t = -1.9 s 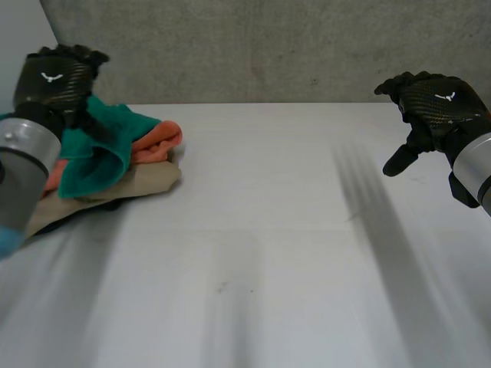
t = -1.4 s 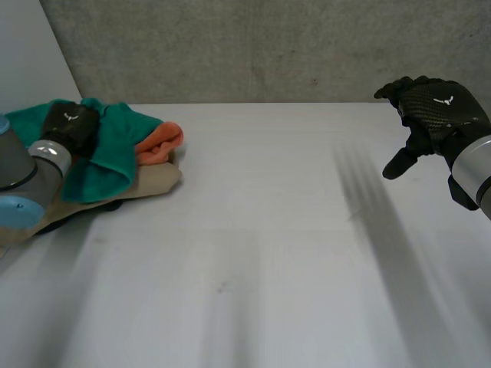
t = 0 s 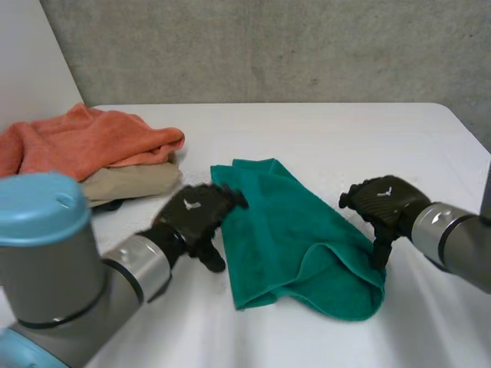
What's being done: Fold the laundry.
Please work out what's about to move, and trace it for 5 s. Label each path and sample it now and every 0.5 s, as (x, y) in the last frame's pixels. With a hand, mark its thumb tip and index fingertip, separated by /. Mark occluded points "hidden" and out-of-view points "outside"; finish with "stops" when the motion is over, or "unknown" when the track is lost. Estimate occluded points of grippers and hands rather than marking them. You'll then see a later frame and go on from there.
green towel: (292, 244) (292, 244) (290, 244) (264, 216) (237, 187) (240, 185) (264, 190) (262, 189) (259, 189) (294, 215) (285, 103)
left robot hand: (220, 268)/(245, 205) (249, 301)/(271, 249) (252, 278)/(267, 241) (225, 183)/(236, 155) (195, 97)/(204, 74) (180, 114)/(187, 89) (161, 161)/(169, 139) (160, 157)/(168, 135) (160, 153)/(168, 130) (151, 206)/(162, 184) (149, 42)/(157, 23)
right robot hand: (377, 266)/(341, 205) (372, 281)/(342, 219) (379, 278)/(352, 213) (342, 283)/(321, 216) (309, 271)/(296, 212) (332, 196)/(321, 164) (328, 182)/(301, 131) (351, 186)/(326, 147) (374, 190)/(351, 163) (443, 221)/(416, 197) (483, 46)/(475, 27)

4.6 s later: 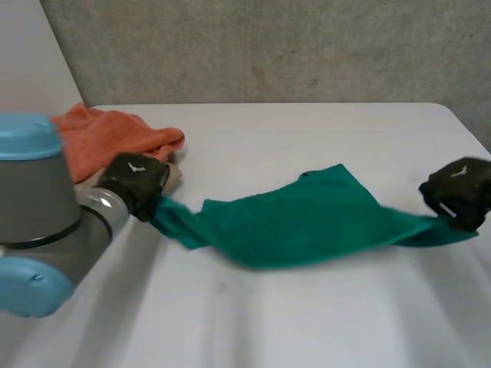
green towel: (301, 221) (285, 104) (285, 114) (290, 153) (294, 193) (287, 201) (285, 202) (336, 208) (337, 209) (316, 211) (307, 212)
left robot hand: (149, 216)/(161, 195) (148, 60)/(156, 41) (145, 138)/(153, 118) (147, 159)/(156, 140) (149, 180)/(159, 161) (150, 190)/(160, 140) (158, 206)/(169, 144) (158, 210)/(171, 145) (167, 214)/(182, 148) (218, 224)/(241, 162) (241, 231)/(265, 185)
right robot hand: (457, 227)/(430, 204) (474, 63)/(465, 43) (438, 136)/(425, 111) (440, 151)/(427, 127) (443, 166)/(428, 144) (431, 158)/(418, 108) (433, 218)/(418, 174) outside (432, 152)/(415, 123) (388, 198)/(370, 145) (372, 238)/(354, 180)

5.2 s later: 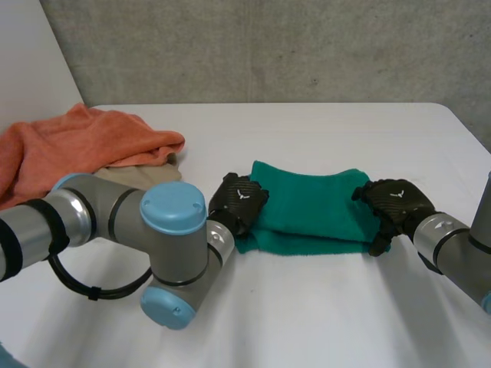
green towel: (307, 212) (304, 214) (293, 215) (281, 216) (282, 217) (284, 215) (296, 204) (309, 193) (368, 167) (444, 157) (447, 160)
left robot hand: (242, 233)/(265, 196) (238, 256)/(262, 212) (210, 219)/(228, 156) (241, 218)/(259, 153) (259, 235)/(278, 174) (247, 245)/(269, 185) (253, 232)/(286, 164) (258, 218)/(303, 142) (264, 211)/(316, 130) (274, 217)/(331, 134) (261, 202)/(312, 118)
right robot hand: (374, 252)/(354, 197) (383, 245)/(366, 217) (310, 224)/(290, 197) (299, 222)/(282, 177) (325, 228)/(308, 172) (321, 235)/(302, 183) (331, 219)/(316, 176) (340, 203)/(331, 170) (400, 178)/(395, 149) (477, 176)/(473, 149) outside

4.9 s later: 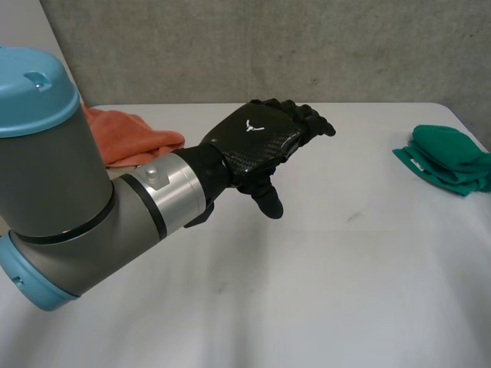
orange towel: (77, 151) (77, 151) (82, 149) (138, 161) (276, 238) (276, 238) (273, 233) (242, 169) (226, 135) (287, 217) (295, 231)
left robot hand: (277, 215)/(333, 133) (199, 146)/(229, 62) (94, 140)/(112, 86) (153, 149)/(172, 110) (264, 240)/(301, 168) (203, 225)/(230, 171) (200, 193)/(217, 159) (176, 71)/(194, 52) (156, 18)/(174, 3) (181, 224)/(197, 186) (192, 251)/(212, 198)
right robot hand: outside (412, 141)/(392, 70) (351, 210)/(320, 146) (365, 227)/(335, 166) (383, 219)/(360, 155) (377, 265)/(347, 202) (376, 249)/(352, 186) (329, 259)/(322, 200) (315, 213)/(311, 178) (348, 194)/(328, 161) (355, 190)/(332, 157)

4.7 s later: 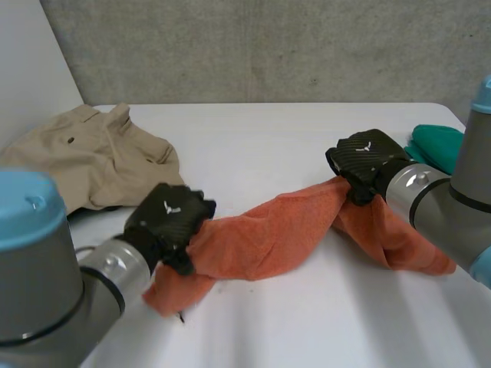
orange towel: (299, 239) (292, 225) (286, 211) (272, 142) (271, 133) (280, 206) (280, 209) (295, 199) (313, 200) (295, 211) (292, 212)
left robot hand: (188, 271)/(211, 211) (195, 237)/(213, 189) (201, 202)/(215, 168) (193, 128)/(202, 105) (189, 175)/(201, 145) (197, 260)/(214, 219) (185, 252)/(200, 213) (169, 225)/(181, 198) (161, 194)/(172, 167) (153, 190)/(163, 163) (152, 187)/(162, 161)
right robot hand: (357, 201)/(333, 166) (355, 183)/(331, 150) (352, 164)/(330, 134) (355, 112)/(337, 84) (351, 151)/(333, 122) (349, 237)/(324, 202) (357, 245)/(329, 208) (381, 210)/(353, 173) (375, 172)/(341, 141) (383, 229)/(363, 181) (395, 256)/(385, 211)

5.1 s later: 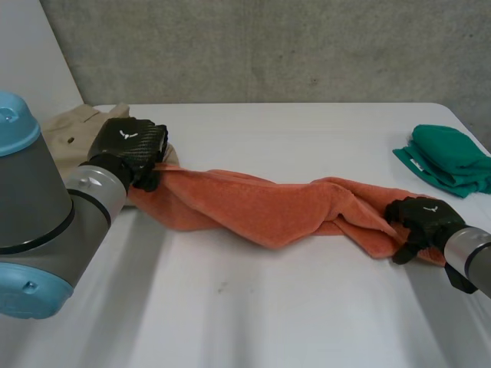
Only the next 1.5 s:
orange towel: (292, 212) (280, 205) (303, 230) (302, 232)
left robot hand: (153, 187)/(163, 161) (148, 188)/(158, 163) (137, 208)/(150, 184) (143, 212)/(156, 186)
right robot hand: (397, 260)/(387, 217) (416, 219)/(406, 192) (440, 250)/(409, 212) (438, 240)/(409, 202)

